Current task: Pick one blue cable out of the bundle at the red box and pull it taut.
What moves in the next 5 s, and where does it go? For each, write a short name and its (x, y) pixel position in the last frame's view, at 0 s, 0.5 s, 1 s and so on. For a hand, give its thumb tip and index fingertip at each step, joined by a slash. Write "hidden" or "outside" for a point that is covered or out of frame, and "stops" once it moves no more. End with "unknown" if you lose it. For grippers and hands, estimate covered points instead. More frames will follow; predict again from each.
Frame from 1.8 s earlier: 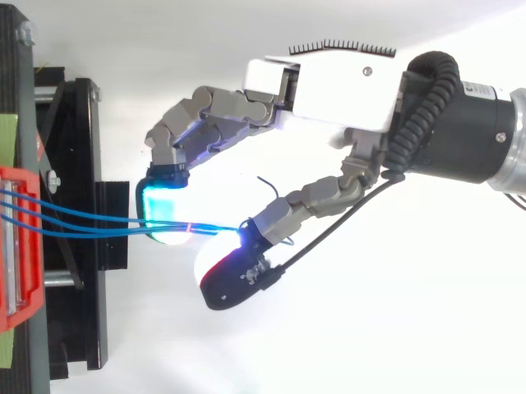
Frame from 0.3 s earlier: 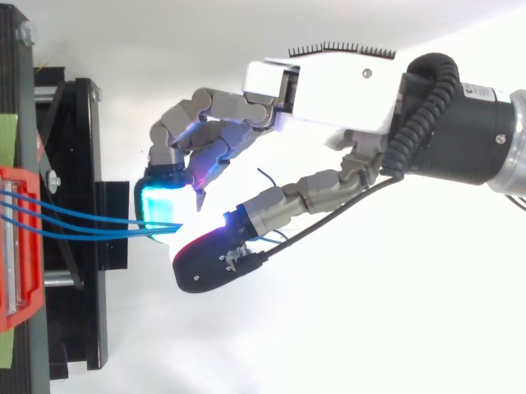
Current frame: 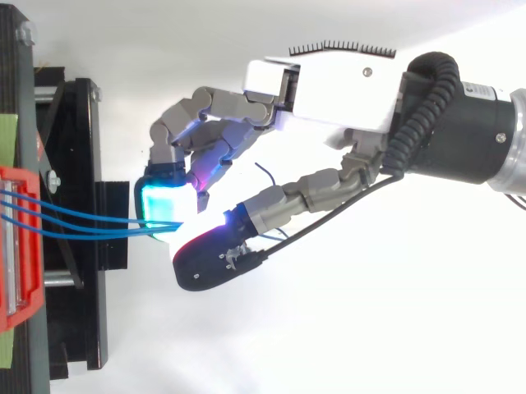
blue cable: (153, 222) (151, 213) (151, 194) (152, 195) (153, 194) stops
blue cable: (148, 230) (146, 222) (146, 201) (146, 203) (146, 203) (147, 206) (148, 210) (147, 208) (147, 205) (147, 206) (148, 210)
blue cable: (145, 233) (143, 224) (143, 204) (143, 206) (145, 206) (145, 210) (146, 213) (146, 211) (145, 208) (146, 208) (146, 214)
five-fingered robot hand: (175, 269)/(166, 237) (169, 257)/(161, 236) (162, 231)/(159, 235) (165, 244)/(164, 234) (170, 257)/(167, 231) (166, 245)/(167, 229) (162, 232)/(167, 227) (159, 225)/(166, 226) (156, 219)/(165, 225) (157, 221)/(165, 223) (161, 226)/(170, 223)

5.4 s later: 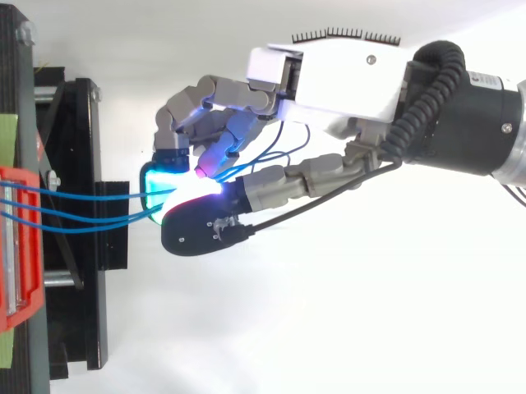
blue cable: (148, 212) (148, 203) (147, 199) (147, 200) (147, 199) (146, 200) (147, 206) (148, 213) (148, 216) (148, 224) (147, 230)
blue cable: (146, 215) (145, 206) (144, 202) (144, 205) (143, 202) (143, 205) (144, 212) (145, 219) (145, 222) (144, 231) (141, 237)
five-fingered robot hand: (162, 228)/(169, 222) (192, 270)/(165, 225) (170, 237)/(164, 221) (161, 225)/(165, 219) (162, 229)/(163, 218) (156, 213)/(165, 216) (159, 217)/(164, 215) (164, 227)/(164, 216) (166, 230)/(164, 215) (173, 239)/(166, 216) (187, 252)/(166, 218)

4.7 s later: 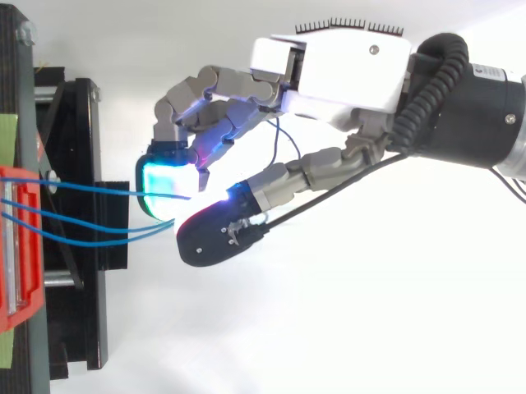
blue cable: (155, 195) (155, 199) (154, 204) (153, 207) (153, 207) (153, 207) (153, 203) stops
blue cable: (143, 236) (140, 238) (139, 236) (138, 232) (138, 233) (138, 235) (136, 236) (136, 235) (133, 234) (126, 236) (119, 238)
five-fingered robot hand: (177, 244)/(167, 217) (194, 257)/(166, 219) (196, 263)/(164, 219) (190, 263)/(159, 218) (181, 246)/(163, 217) (182, 247)/(164, 218) (185, 250)/(166, 217) (183, 248)/(163, 216) (178, 240)/(161, 213) stops

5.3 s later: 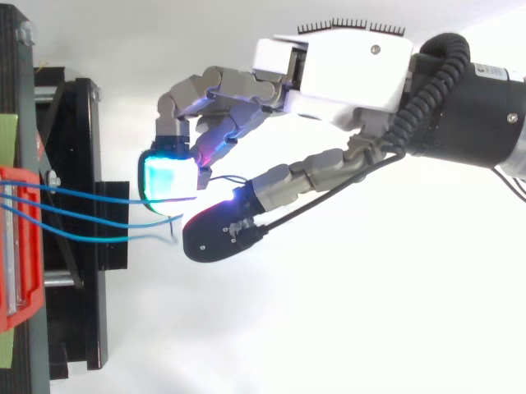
blue cable: (155, 201) (156, 202) (157, 204) (159, 206) (162, 209) (166, 205) (168, 211) (169, 218) stops
blue cable: (140, 226) (129, 234) (118, 241) (112, 244) (111, 243) stops
blue cable: (115, 240) (112, 243) (108, 247) (106, 251) (104, 255) (101, 261) stops
five-fingered robot hand: (182, 239)/(167, 212) (179, 234)/(169, 212) (175, 229)/(171, 213) (179, 232)/(176, 214) (188, 239)/(182, 214) (205, 234)/(200, 208) (216, 239)/(209, 214) (219, 244)/(212, 219) stops

